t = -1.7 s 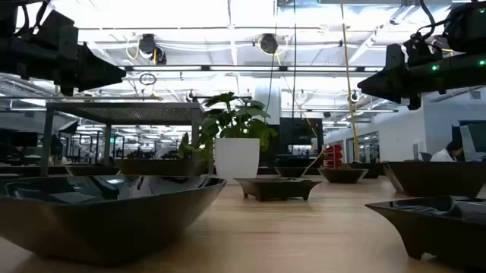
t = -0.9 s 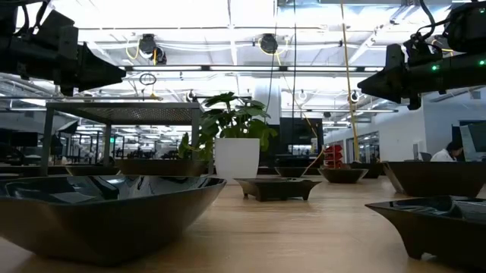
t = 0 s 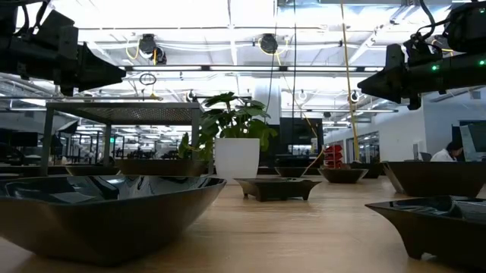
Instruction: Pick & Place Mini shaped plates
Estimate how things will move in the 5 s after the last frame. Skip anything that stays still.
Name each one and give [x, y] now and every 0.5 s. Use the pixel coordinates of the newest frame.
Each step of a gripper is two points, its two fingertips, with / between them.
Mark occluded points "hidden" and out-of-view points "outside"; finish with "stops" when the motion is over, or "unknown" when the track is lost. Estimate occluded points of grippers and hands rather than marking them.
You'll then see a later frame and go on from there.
robot's left gripper: [124, 78]/[127, 73] [124, 78]/[127, 73] [124, 78]/[127, 73] [124, 78]/[127, 73] [124, 78]/[127, 73] [124, 78]/[127, 73] [125, 72]/[127, 66] [123, 52]/[124, 41] [128, 33]/[128, 23] [143, 32]/[143, 25] [178, 39]/[182, 32]

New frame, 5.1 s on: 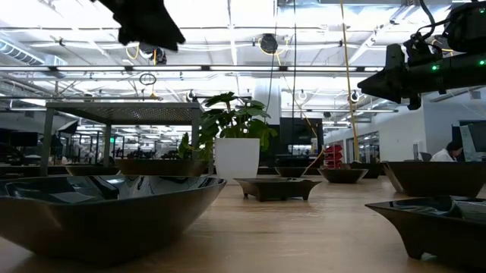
small black oval dish: [93, 173] [93, 173] [93, 173] [93, 173] [91, 170] [92, 171] [93, 173] [94, 168] [133, 144] [195, 81] [205, 59]
robot's left gripper: [181, 52]/[186, 44] [126, 130]/[130, 127] [105, 139]/[109, 141] [91, 158]/[95, 163] [93, 168]/[97, 174] [101, 158]/[105, 162] [96, 175]/[97, 183] [101, 185]/[101, 189] [141, 152]/[141, 152] [207, 66]/[207, 66] [223, 43]/[224, 43]

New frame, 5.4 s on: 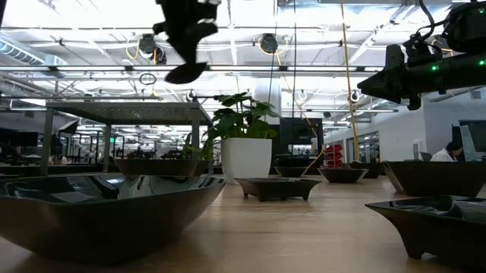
small black oval dish: [186, 73] [135, 87] [108, 95] [102, 102] [97, 103] stops
small black angular dish: [162, 169] [162, 169] [162, 169] [162, 169] [162, 169] [162, 169] [162, 169] [162, 169] [162, 169] [162, 169] [173, 136]
robot's left gripper: [192, 71]/[193, 71] [141, 82]/[141, 82] [117, 100]/[118, 100] [117, 100]/[121, 101] [139, 82]/[151, 83] [190, 58]/[196, 53] [208, 45]/[209, 36] [169, 76]/[154, 65] [179, 145]/[168, 148] [176, 156]/[164, 160] [171, 182]/[161, 188]

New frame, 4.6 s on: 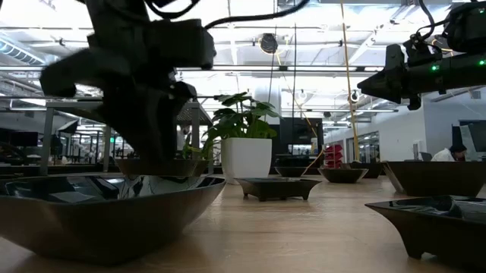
small black angular dish: [162, 169] [176, 127] [190, 86] [200, 51] [193, 43] [157, 83] [144, 96] [147, 99] stops
robot's left gripper: [174, 166]/[162, 171] [171, 182]/[161, 187] [162, 170]/[162, 170] [214, 5]/[213, 4] [207, 42]/[207, 42] [165, 88]/[165, 88] [153, 105]/[153, 105] [155, 105]/[155, 105] [160, 102]/[160, 103] [169, 86]/[171, 91] [221, 42]/[229, 39]

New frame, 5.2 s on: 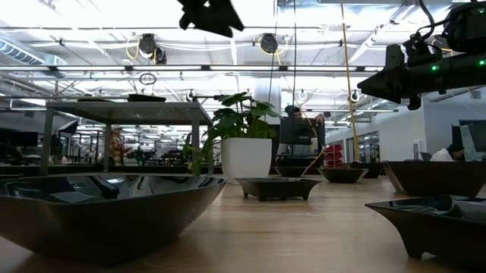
tiny black square dish: [3, 185] [3, 185] [3, 185] [3, 185] [3, 185] [3, 185] [7, 172] [109, 97] [167, 81] [212, 76] [200, 97]
robot's left gripper: [235, 36]/[244, 30] [252, 74]/[266, 60] [140, 86]/[159, 75] [26, 130]/[37, 131] outside outside outside [122, 85]/[123, 85] [220, 47]/[220, 47] [217, 74]/[217, 74] [200, 100]/[200, 100]

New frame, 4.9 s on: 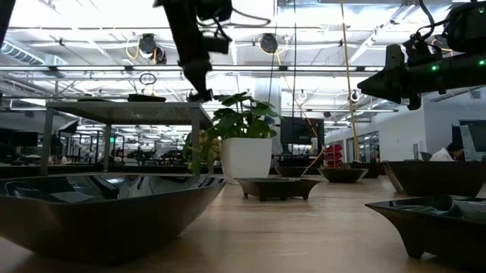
robot's left gripper: [203, 97]/[203, 97] [191, 109]/[191, 109] [190, 107]/[191, 110] [205, 65]/[208, 67] [229, 4]/outside outside outside outside outside outside outside
robot's right gripper: [360, 89]/[364, 93] [360, 89]/[364, 93] [360, 89]/[364, 93] [360, 89]/[364, 93] [360, 89]/[364, 93] [359, 84]/[363, 89] [359, 70]/[360, 78] [362, 55]/[362, 64] [348, 67]/[350, 73] [391, 92]/[385, 100] [409, 148]/[399, 152]

